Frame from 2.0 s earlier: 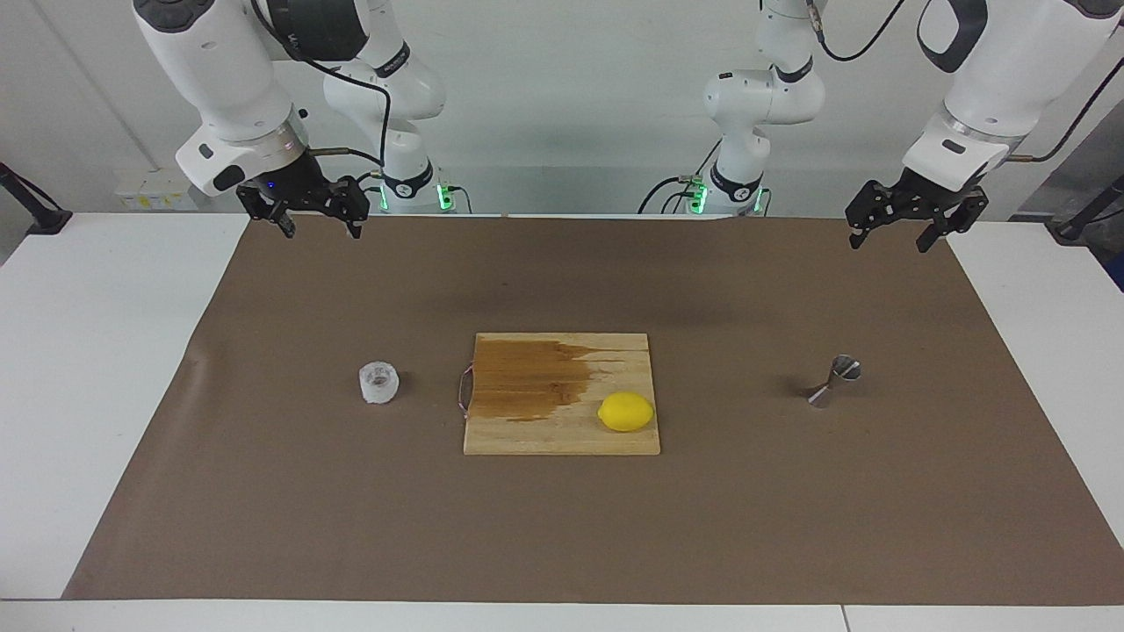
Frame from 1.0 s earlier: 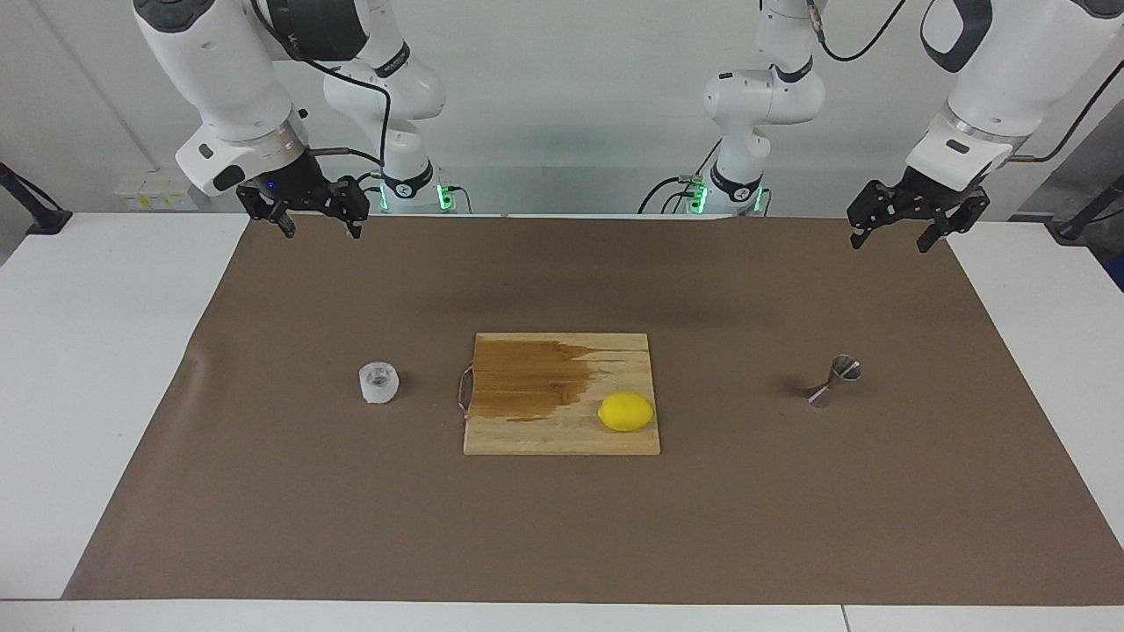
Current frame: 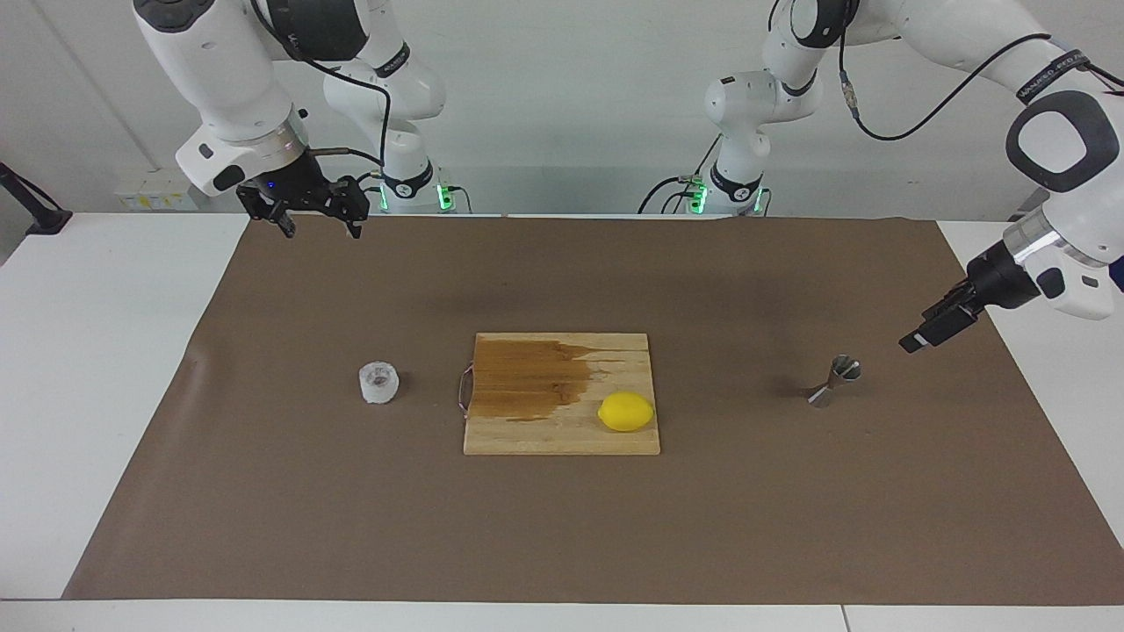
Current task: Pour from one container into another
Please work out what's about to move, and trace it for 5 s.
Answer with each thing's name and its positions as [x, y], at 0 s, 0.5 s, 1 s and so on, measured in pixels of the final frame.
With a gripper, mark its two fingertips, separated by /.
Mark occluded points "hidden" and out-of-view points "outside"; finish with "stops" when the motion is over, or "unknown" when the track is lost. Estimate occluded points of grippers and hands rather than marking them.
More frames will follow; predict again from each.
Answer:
metal jigger: [834, 381] [834, 381] [834, 381] [834, 381] [834, 381] [834, 381] [834, 381] [834, 381] [846, 380] [798, 383] [697, 382]
robot's left gripper: [910, 345]/[931, 318] [929, 392]/[921, 350] [929, 420]/[906, 373] [897, 409]/[875, 366] [870, 402]/[843, 360] [857, 406]/[827, 365] [849, 408]/[817, 368] [844, 408]/[816, 374] [844, 397]/[839, 391] [800, 406]/[795, 401] [693, 409]/[687, 405]

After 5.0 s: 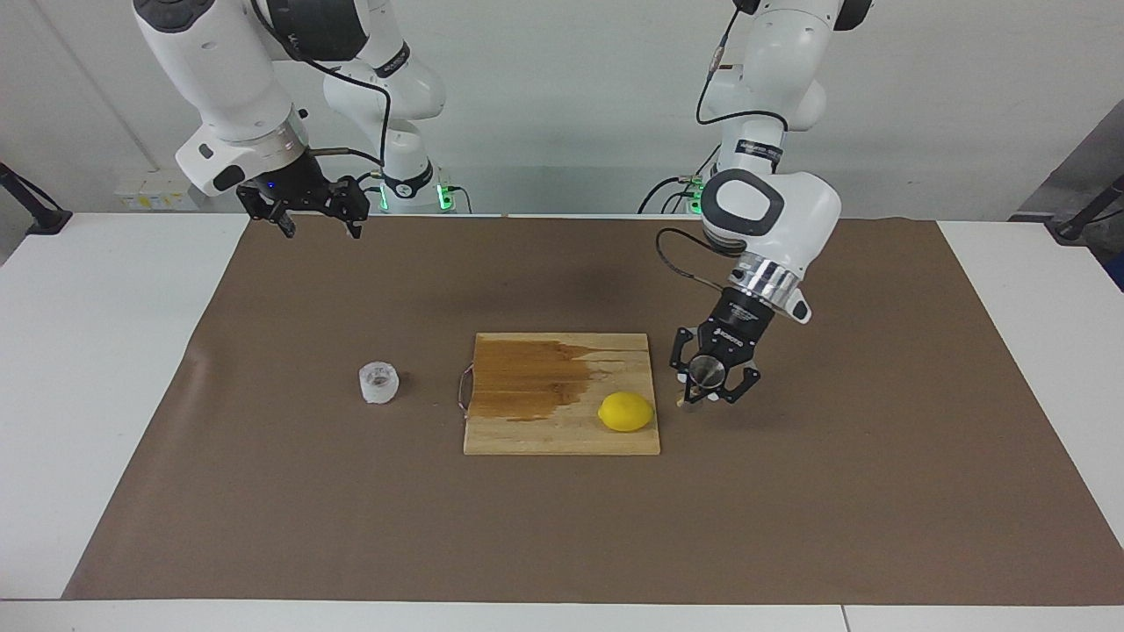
metal jigger: [699, 383] [638, 370] [578, 358] [559, 356] [559, 362] [569, 367] [555, 365] [548, 358] [541, 351] stops
robot's left gripper: [695, 409]/[690, 405] [604, 390]/[599, 386] [563, 377]/[559, 372] [544, 374]/[541, 370] [543, 379]/[541, 374] [551, 379]/[549, 374] [531, 374]/[529, 369] [526, 370]/[524, 365] [519, 363]/[517, 358] [523, 369]/[517, 354] [539, 381]/[520, 340]

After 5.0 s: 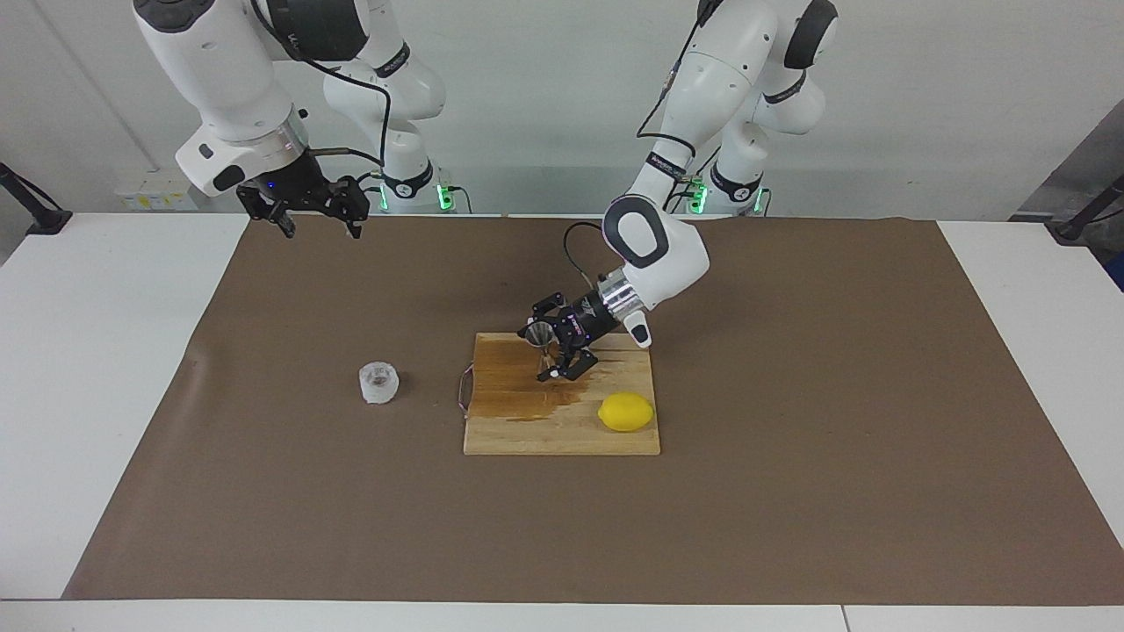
robot's left gripper: [539, 381]/[520, 340] [550, 373]/[530, 334] [562, 359]/[541, 321] [577, 366]/[564, 331] [612, 363]/[631, 339] [675, 359]/[716, 346] [779, 308]/[834, 306] [822, 261]/[884, 264] [818, 251]/[880, 255] stops
robot's right gripper: [294, 232]/[355, 233] [294, 232]/[355, 233] [294, 231]/[355, 232] [292, 227]/[355, 224] [277, 247]/[334, 221] [268, 294]/[307, 252] [298, 351]/[319, 304] [334, 389]/[349, 345] [358, 400]/[370, 357] [371, 402]/[382, 359] [391, 400]/[396, 378]

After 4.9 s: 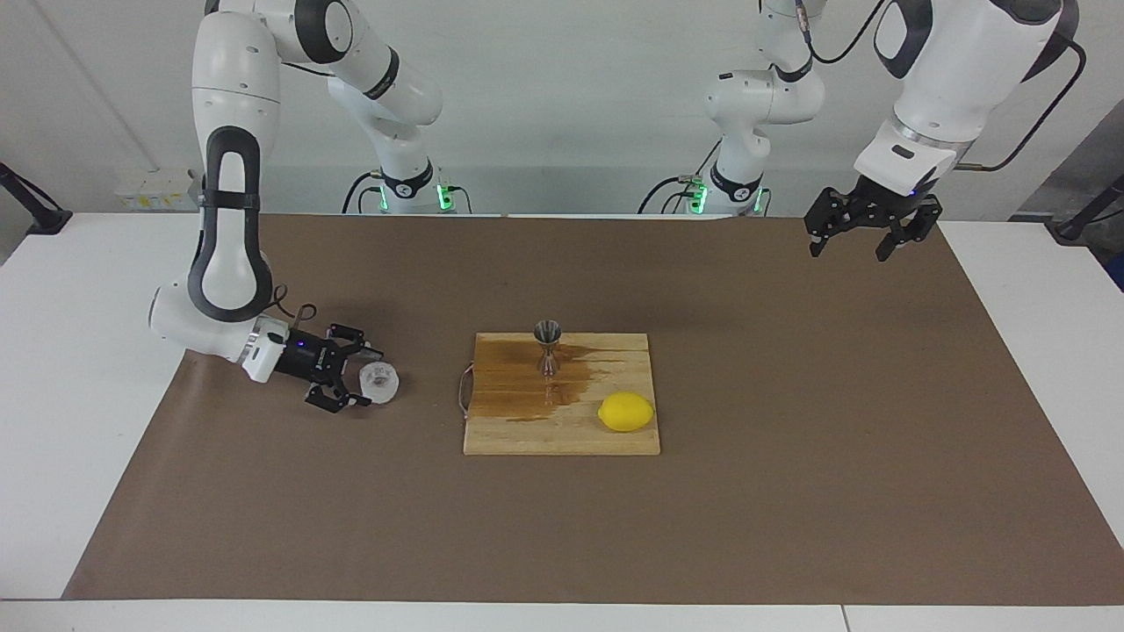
small translucent cup: [378, 381] [391, 381] [433, 348] [490, 332] [512, 323] [518, 317] [521, 316] [522, 316] [523, 318] [525, 319] [505, 323]
robot's right gripper: [389, 400]/[394, 378] [397, 399]/[404, 376] [447, 359]/[453, 334] [504, 350]/[510, 326] [512, 345]/[516, 322] [515, 338]/[516, 317] [519, 336]/[520, 315] [520, 337]/[520, 316] [522, 338]/[522, 318] [523, 340]/[525, 319] [530, 335]/[534, 313]

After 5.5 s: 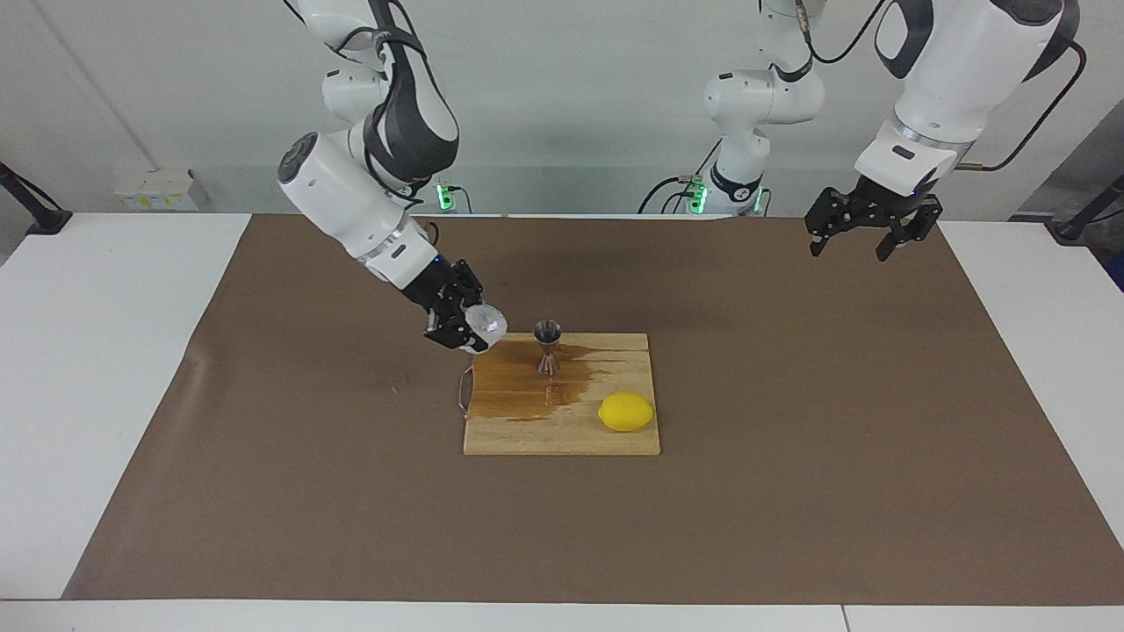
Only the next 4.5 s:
small translucent cup: [483, 327] [452, 333] [407, 347] [385, 366] [381, 372] stops
robot's right gripper: [485, 348]/[492, 325] [435, 358]/[446, 334] [377, 374]/[389, 351] [390, 383]/[399, 361] [380, 392]/[391, 364] [370, 387]/[385, 346] [373, 364]/[395, 319] [368, 357]/[406, 322] [353, 337]/[404, 323] [305, 263]/[363, 265]

